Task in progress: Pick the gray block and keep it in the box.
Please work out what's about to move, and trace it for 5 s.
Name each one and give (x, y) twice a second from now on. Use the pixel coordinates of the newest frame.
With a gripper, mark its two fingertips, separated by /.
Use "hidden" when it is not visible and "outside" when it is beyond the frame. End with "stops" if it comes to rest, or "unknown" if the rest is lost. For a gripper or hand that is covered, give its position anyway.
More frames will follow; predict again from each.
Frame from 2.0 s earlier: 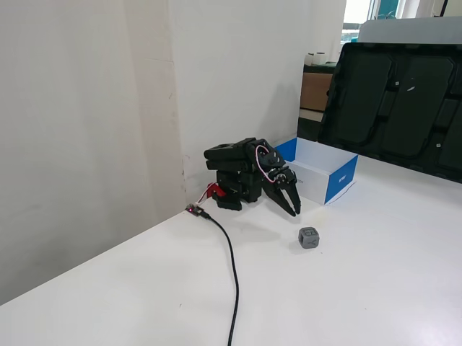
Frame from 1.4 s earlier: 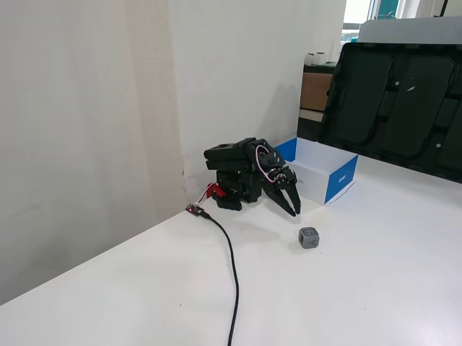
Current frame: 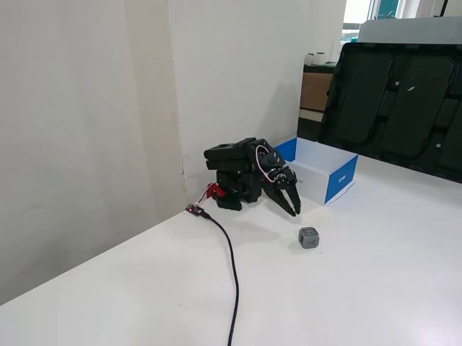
gray block: (309, 238) (309, 238) (309, 238) (309, 238) (309, 238) (309, 238) (309, 238) (309, 238) (310, 238) (313, 238) (330, 218)
gripper: (296, 216)/(296, 216) (296, 216)/(296, 216) (296, 214)/(296, 214) (296, 212)/(296, 212) (299, 215)/(307, 217) (303, 223)/(312, 228) (307, 224)/(317, 231) (307, 232)/(315, 240) (308, 236)/(314, 242) (310, 236)/(315, 241) (324, 225)/(332, 229)

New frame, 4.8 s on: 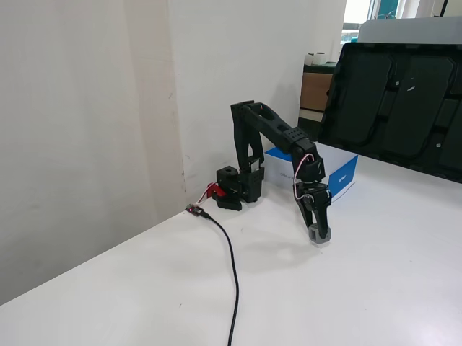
gray block: (320, 233) (346, 195) (337, 165) (328, 141) (318, 149) hidden hidden hidden hidden hidden hidden
gripper: (317, 232)/(323, 236) (341, 200)/(351, 200) (339, 155)/(349, 151) (323, 147)/(331, 142) (313, 153)/(321, 149) (312, 155)/(324, 150) (320, 159)/(325, 156) (322, 181)/(323, 181) (316, 205)/(316, 205) (308, 208)/(308, 208) (302, 216)/(302, 216)

